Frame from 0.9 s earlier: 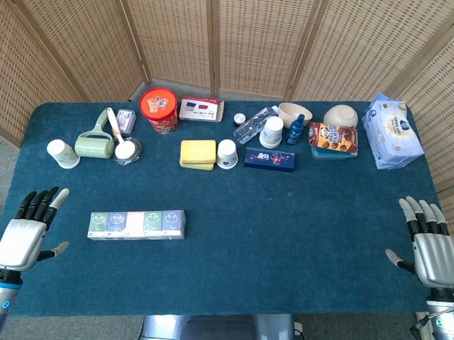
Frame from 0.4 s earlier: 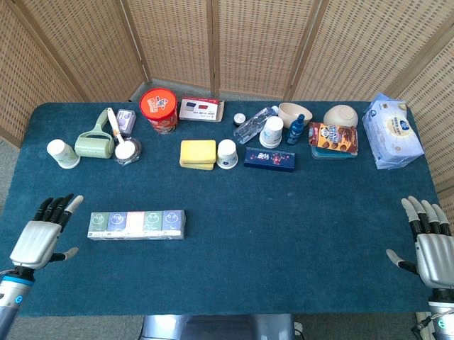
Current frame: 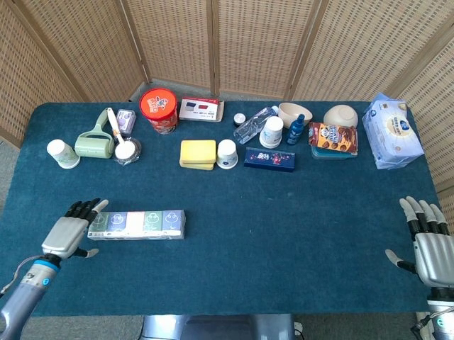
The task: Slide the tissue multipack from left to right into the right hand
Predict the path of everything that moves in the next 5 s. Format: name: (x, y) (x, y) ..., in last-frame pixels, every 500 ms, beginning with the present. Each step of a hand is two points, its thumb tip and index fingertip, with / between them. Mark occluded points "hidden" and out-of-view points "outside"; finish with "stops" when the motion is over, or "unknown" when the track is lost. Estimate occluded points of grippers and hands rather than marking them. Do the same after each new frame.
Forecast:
pastel tissue multipack: (136, 225) (136, 226) (153, 221) (185, 215) (232, 215) (260, 215) (274, 217) (278, 219) (280, 216) (286, 215) (292, 216)
left robot hand: (98, 251)/(107, 201) (107, 246)/(112, 212) (122, 239)/(129, 206) (150, 229)/(160, 196) (196, 225)/(209, 193) (224, 225)/(236, 194) (239, 227)/(249, 197) (243, 231)/(253, 199) (242, 232)/(257, 187) (219, 229)/(237, 177) (137, 220)/(144, 165)
right robot hand: (386, 251)/(401, 200) (388, 250)/(404, 199) (376, 253)/(386, 202) (353, 254)/(355, 202) (322, 249)/(319, 196) (311, 248)/(307, 195) (302, 242)/(297, 190) (298, 238)/(294, 200) (299, 236)/(297, 201) (306, 235)/(304, 201) (312, 236)/(310, 202)

